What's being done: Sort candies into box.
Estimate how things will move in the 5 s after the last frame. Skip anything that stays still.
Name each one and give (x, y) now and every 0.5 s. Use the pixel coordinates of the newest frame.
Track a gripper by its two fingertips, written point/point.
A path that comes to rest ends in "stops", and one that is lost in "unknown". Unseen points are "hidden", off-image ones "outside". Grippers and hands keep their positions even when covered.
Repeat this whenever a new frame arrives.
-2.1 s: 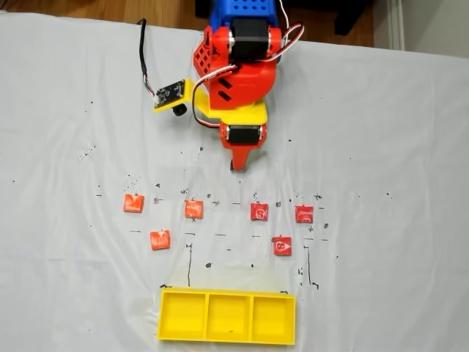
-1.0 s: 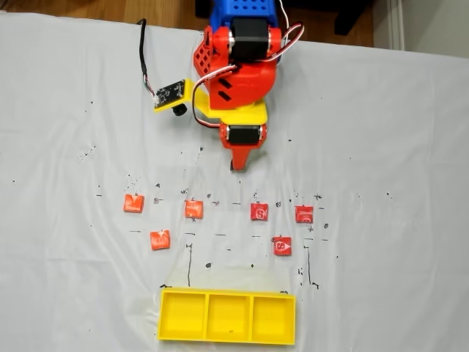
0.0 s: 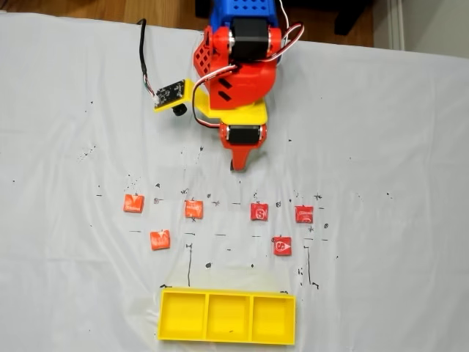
gripper: (246, 161)/(246, 161) (249, 162)/(253, 161) (257, 161)/(257, 161) (282, 144)/(282, 144) (312, 145)/(312, 145) (340, 190)/(351, 189) (343, 213)/(371, 208) (326, 223)/(363, 216) (329, 225)/(373, 217) (331, 226)/(374, 218) (334, 229)/(351, 227)

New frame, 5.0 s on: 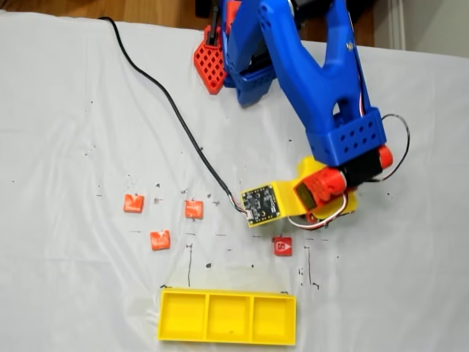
red wrapped candy with white lettering: hidden (301, 242) (286, 300) (279, 320) (275, 320) (276, 326) stops
gripper: (334, 229)/(351, 227) (325, 263)/(344, 260) (305, 335)/(325, 334) (299, 345)/(318, 346) (296, 339)/(338, 342) (296, 337)/(317, 338) (302, 267)/(302, 267) (304, 253)/(334, 250) (303, 261)/(343, 257) (304, 270)/(335, 266) (306, 280)/(325, 278)

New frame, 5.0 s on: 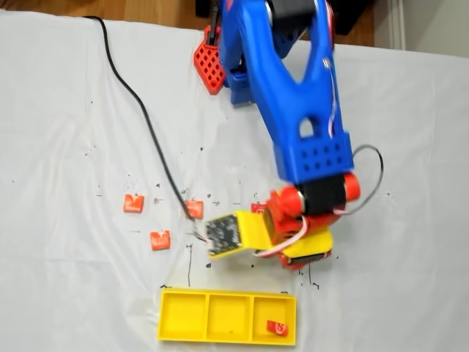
red wrapped candy with S logo: (259, 212) hidden hidden hidden hidden hidden (259, 212) hidden hidden hidden (222, 259)
gripper: (306, 280)/(325, 278) (264, 309)/(286, 309) (245, 347)/(265, 348) (245, 336)/(267, 337) (245, 334)/(294, 336) (245, 287)/(245, 287) (263, 212)/(292, 205) (270, 223)/(317, 211) (273, 230)/(307, 221) (269, 243)/(284, 240) (222, 290)/(242, 291)

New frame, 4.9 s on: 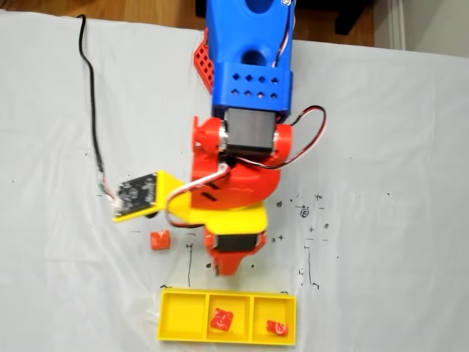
red wrapped candy with S logo: (222, 259) hidden hidden hidden hidden (179, 313) stops
gripper: (230, 279)/(248, 279) (202, 331)/(220, 334) (191, 339)/(208, 342) (193, 338)/(240, 344) (196, 325)/(205, 326) (202, 255)/(202, 255) (190, 230)/(216, 225) (195, 228)/(237, 220) (198, 242)/(233, 237) (195, 232)/(212, 230) (217, 263)/(237, 262)

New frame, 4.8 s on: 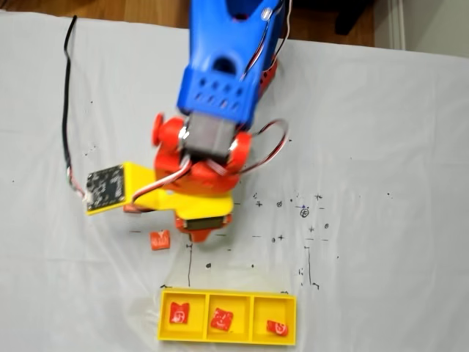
gripper: (200, 247)/(219, 245) (252, 295)/(274, 295) (286, 326)/(307, 325) (286, 336)/(306, 335) (287, 339)/(340, 338) (274, 320)/(279, 320) (200, 284)/(202, 284) (165, 260)/(181, 258) (157, 260)/(196, 251) (159, 264)/(202, 252) (169, 274)/(187, 270)

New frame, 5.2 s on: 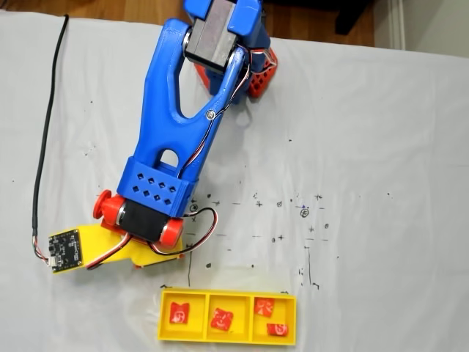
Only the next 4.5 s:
orange wrapped candy: hidden hidden (215, 303) (219, 302) (223, 301) (228, 301) stops
gripper: (170, 276)/(187, 272) (179, 289)/(198, 287) (222, 323)/(242, 323) (240, 337)/(259, 336) (240, 337)/(278, 337) (240, 336)/(270, 336) (204, 297)/(204, 297) (123, 242)/(124, 242) (121, 229)/(135, 226) (127, 227)/(177, 216)

